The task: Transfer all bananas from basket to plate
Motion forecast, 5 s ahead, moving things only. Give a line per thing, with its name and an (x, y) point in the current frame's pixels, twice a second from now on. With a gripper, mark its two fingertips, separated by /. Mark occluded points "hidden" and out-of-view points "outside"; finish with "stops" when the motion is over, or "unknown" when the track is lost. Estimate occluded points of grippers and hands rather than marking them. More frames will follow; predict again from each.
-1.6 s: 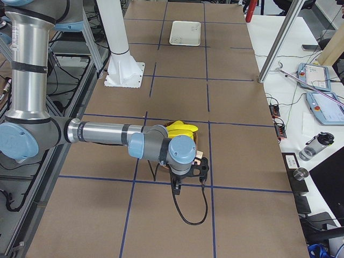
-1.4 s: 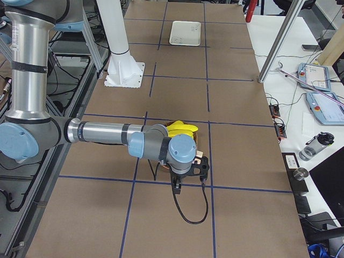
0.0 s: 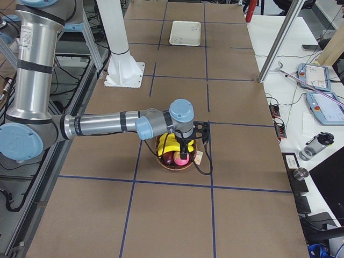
yellow banana: (177, 141) (177, 141) (177, 141) (177, 141) (177, 141) (180, 139) (186, 135) (194, 115) (199, 86) (195, 67) (191, 49)
robot's left gripper: outside outside outside outside outside outside outside outside outside/(197, 2) (202, 16)/(203, 18) (203, 29)/(207, 28)
robot's right gripper: (185, 139)/(184, 156) (176, 137)/(176, 153) (173, 137)/(172, 153) (171, 141)/(171, 156) (170, 143)/(170, 154) (170, 144)/(170, 151) (175, 139)/(175, 146) (182, 116)/(183, 123) (194, 78)/(195, 85) (189, 57)/(189, 63) (182, 46)/(181, 52)

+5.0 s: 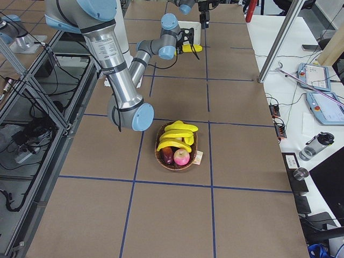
yellow banana: (191, 49) (190, 47) (188, 44) (187, 42) (187, 41) (188, 39) (192, 28) (193, 20) (191, 21) (190, 22) (189, 23)
robot's left gripper: (203, 29)/(207, 28) (199, 33)/(204, 30) (189, 40)/(193, 37) (184, 46)/(188, 42) (185, 46)/(186, 45) (190, 43)/(192, 42) (199, 33)/(200, 32) (195, 20)/(196, 21) (194, 17)/(195, 19) (194, 21)/(194, 22) (191, 25)/(191, 27)
robot's right gripper: (182, 46)/(182, 52) (178, 43)/(178, 49) (178, 40)/(178, 45) (177, 39)/(178, 45) (177, 37)/(177, 47) (176, 34)/(176, 47) (180, 38)/(179, 52) (183, 41)/(181, 55) stops

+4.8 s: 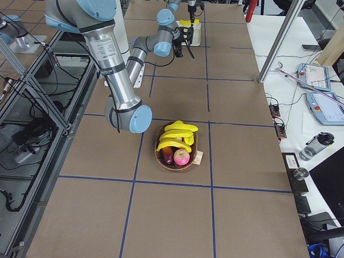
yellow banana: (181, 127) (181, 127) (181, 127) (181, 127) (181, 127) (181, 127) (181, 127) (182, 127) (182, 127) (183, 125) (185, 109)
robot's left gripper: (191, 24)/(192, 26) (191, 23)/(192, 27) (192, 19)/(193, 23) (193, 14)/(194, 17) stops
robot's right gripper: (183, 42)/(182, 56) (184, 44)/(182, 57) (186, 53)/(184, 66) (179, 76)/(180, 89) (173, 98)/(173, 110) (174, 110)/(172, 123) (175, 115)/(172, 127) (174, 118)/(172, 130) (175, 119)/(173, 128) (175, 122)/(174, 126) (179, 112)/(177, 117)

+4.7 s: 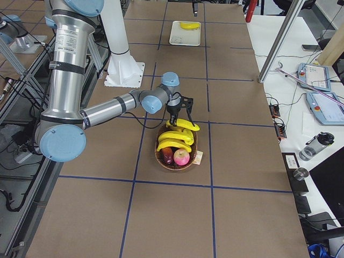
yellow banana: (183, 124) (187, 101) (190, 77) (192, 57) (189, 51) (186, 46) (186, 45) (187, 44) (189, 42) (191, 40) (189, 33)
robot's left gripper: (194, 13)/(196, 17) (195, 13)/(196, 16) (200, 16)/(201, 17) (196, 26)/(199, 25) (191, 35)/(196, 32) (188, 42)/(192, 39) (186, 48)/(190, 46) (186, 50)/(188, 50) (189, 49)/(190, 49) (193, 42)/(194, 42) (193, 31)/(194, 32)
robot's right gripper: (176, 121)/(175, 125) (181, 101)/(180, 107) (185, 71)/(185, 77) (182, 54)/(182, 59) (176, 46)/(177, 51) (175, 44)/(176, 49) (176, 43)/(176, 48) (176, 42)/(176, 48) (176, 36)/(177, 50) (180, 39)/(180, 53) (182, 45)/(182, 59)

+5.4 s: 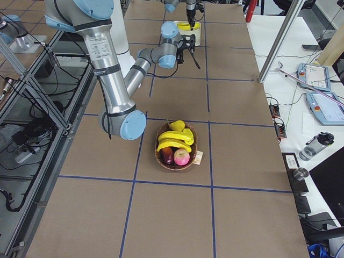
yellow banana: (174, 136) (174, 136) (174, 136) (174, 136) (174, 136) (174, 136) (176, 131) (178, 124) (181, 115) (182, 89) (183, 64)
robot's left gripper: (191, 28)/(192, 30) (191, 28)/(192, 30) (191, 24)/(193, 30) (191, 20)/(193, 26) (192, 20)/(195, 25) (192, 20)/(195, 26) (192, 21)/(195, 26) (191, 22)/(194, 27) (192, 23)/(194, 28) (193, 29)/(196, 32) (192, 36)/(197, 34)
robot's right gripper: (183, 47)/(182, 61) (184, 47)/(183, 61) (184, 51)/(183, 65) (183, 75)/(180, 88) (175, 105)/(174, 118) (171, 122)/(171, 133) (170, 128)/(171, 137) (171, 131)/(172, 136) (176, 114)/(177, 120) (184, 76)/(185, 82) (182, 52)/(182, 58)

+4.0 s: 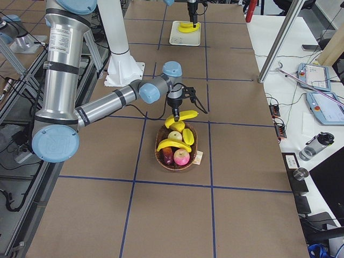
yellow banana: (181, 117) (182, 91) (183, 65) (182, 49) (179, 45) (179, 44) (180, 43) (181, 43) (183, 39) (186, 33) (188, 30)
robot's left gripper: (192, 22)/(194, 28) (193, 28)/(196, 32) (192, 36)/(197, 34) (189, 40)/(194, 37) (183, 47)/(187, 44) (180, 47)/(184, 45) (181, 48)/(183, 47) (182, 48)/(183, 47) (191, 44)/(193, 44) (194, 33)/(196, 34) (189, 31)/(191, 33)
robot's right gripper: (175, 116)/(176, 121) (184, 78)/(184, 84) (182, 52)/(183, 58) (172, 47)/(172, 52) (170, 43)/(171, 49) (171, 43)/(171, 48) (172, 43)/(172, 48) (173, 38)/(172, 51) (174, 35)/(173, 49) (178, 42)/(177, 56) (185, 61)/(184, 74)

